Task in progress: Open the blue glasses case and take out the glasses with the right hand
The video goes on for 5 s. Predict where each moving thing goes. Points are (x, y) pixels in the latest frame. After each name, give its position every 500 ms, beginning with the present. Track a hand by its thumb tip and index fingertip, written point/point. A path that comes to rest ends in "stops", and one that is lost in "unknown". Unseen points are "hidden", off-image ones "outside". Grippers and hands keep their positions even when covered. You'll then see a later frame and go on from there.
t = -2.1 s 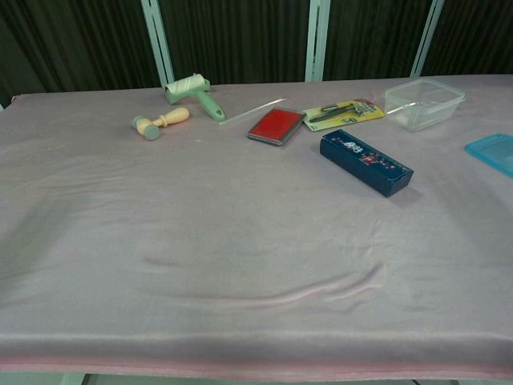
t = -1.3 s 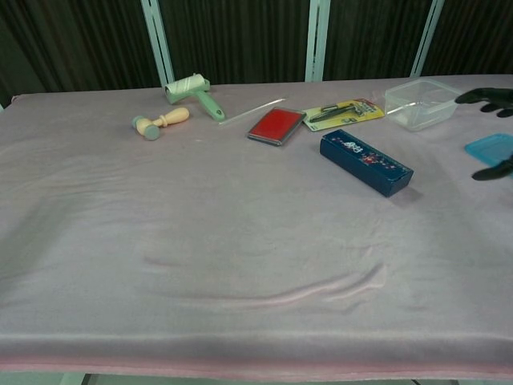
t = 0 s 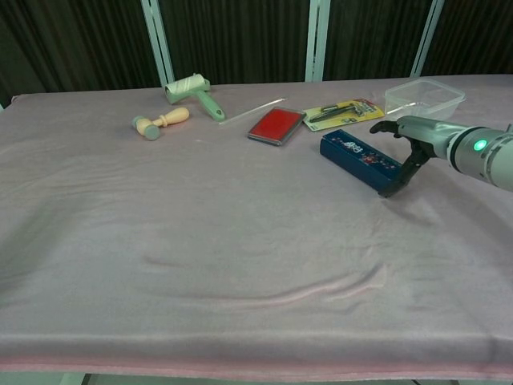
blue glasses case: (366, 162) (361, 157) (357, 154) (356, 154) stops
right robot hand: (380, 193)/(370, 132) (389, 177)/(380, 118) (389, 160)/(376, 105) (392, 150)/(374, 115) (389, 147)/(370, 127) (376, 151)/(358, 132) (371, 154)/(354, 135) (370, 155)/(353, 137) (370, 154)/(353, 138) (364, 146)/(351, 135) (353, 134)/(344, 131)

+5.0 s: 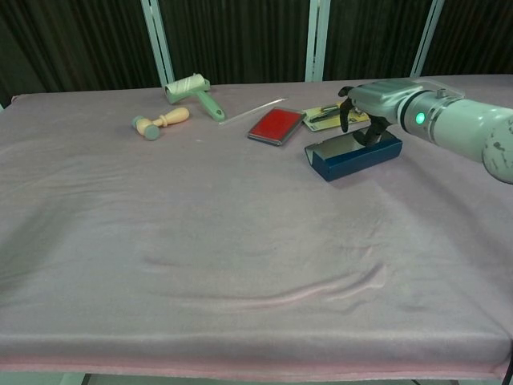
blue glasses case: (354, 153) (347, 148) (347, 151) (347, 151) (347, 151) (337, 157) (323, 176) (342, 197) (376, 202) (380, 193) (377, 190)
wire-frame glasses: hidden hidden hidden hidden hidden hidden hidden (353, 185) (370, 183) (369, 175) (368, 172)
right robot hand: (354, 134)/(345, 132) (342, 133)/(329, 117) (340, 118)/(322, 95) (374, 137)/(354, 130) (352, 161)/(334, 155) (339, 173)/(319, 166) (356, 198)/(332, 187) (416, 215)/(385, 203) (443, 198)/(417, 193) (443, 184)/(416, 167) (430, 169)/(403, 143)

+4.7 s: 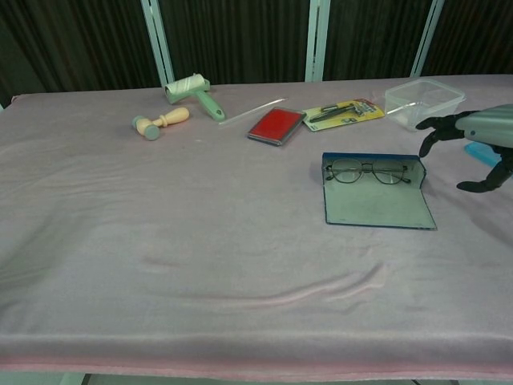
blue glasses case: (377, 190) (377, 190) (377, 190) (377, 190) (377, 190) (375, 190) (368, 174) (365, 160) (370, 157) (388, 160) (407, 162)
wire-frame glasses: (368, 172) (368, 172) (368, 172) (368, 172) (367, 172) (366, 171) (359, 155) (358, 164) (353, 196) (349, 211) (349, 211)
right robot hand: (458, 186)/(422, 156) (406, 155)/(386, 132) (379, 162)/(369, 147) (375, 164)/(369, 154) (374, 163)/(370, 155) (372, 163)/(367, 155) (366, 144)/(361, 136) (363, 127)/(359, 118) (370, 124)/(366, 114) (392, 137)/(382, 107) (410, 154)/(389, 94)

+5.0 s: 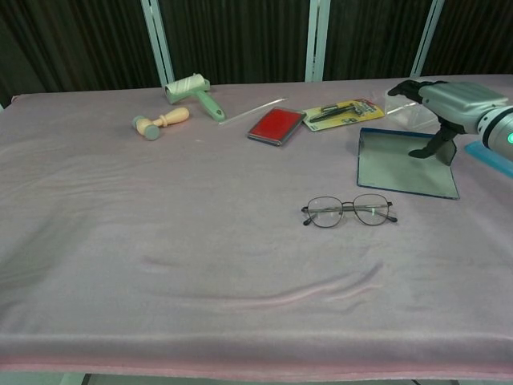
wire-frame glasses: (349, 211) (349, 211) (349, 211) (349, 211) (349, 212) (347, 213) (341, 214) (315, 205) (285, 192) (246, 189) (242, 188)
right robot hand: (410, 154)/(389, 94) (378, 164)/(365, 142) (361, 199)/(354, 189) (357, 205)/(351, 197) (353, 207)/(351, 201) (349, 208)/(349, 203) (342, 209)/(343, 205) (315, 200)/(316, 197) (285, 188)/(287, 185) (246, 185)/(248, 182) (290, 174)/(274, 142)

